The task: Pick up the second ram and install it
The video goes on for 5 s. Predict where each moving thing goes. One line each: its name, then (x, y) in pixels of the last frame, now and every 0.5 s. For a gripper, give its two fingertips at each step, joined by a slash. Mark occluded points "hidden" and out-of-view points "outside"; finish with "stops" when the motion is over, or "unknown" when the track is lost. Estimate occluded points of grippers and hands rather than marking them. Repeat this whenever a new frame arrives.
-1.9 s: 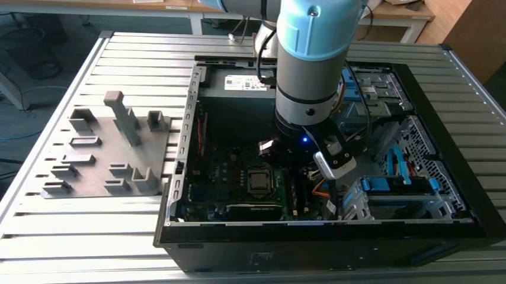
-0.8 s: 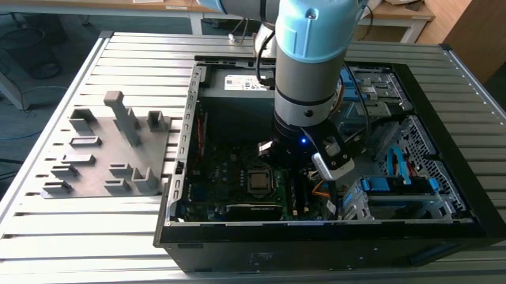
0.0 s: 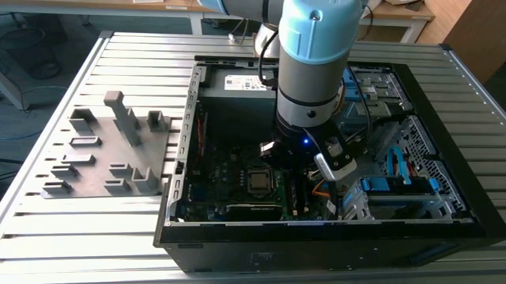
gripper: (295, 175)/(293, 175) (294, 175)/(293, 176) (294, 176)/(292, 176) (294, 177)/(292, 177) (294, 176)/(292, 177) (296, 176)/(290, 177) (298, 172)/(292, 172) (300, 166)/(294, 166) (299, 160)/(298, 160) stops

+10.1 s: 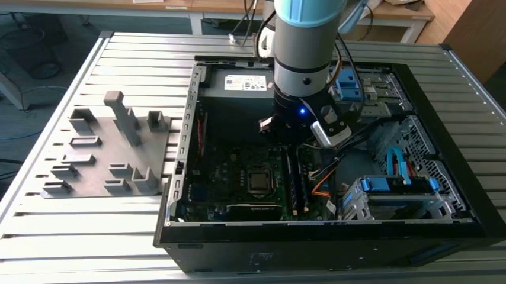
gripper: (291, 154)/(291, 154) (292, 157)/(292, 157) (294, 166)/(293, 166) (295, 175)/(295, 175) (295, 182)/(295, 182) (295, 187)/(295, 187) (295, 188)/(295, 188) (297, 184)/(296, 184) (295, 176)/(295, 176) (294, 167)/(294, 167) (295, 163)/(295, 163)

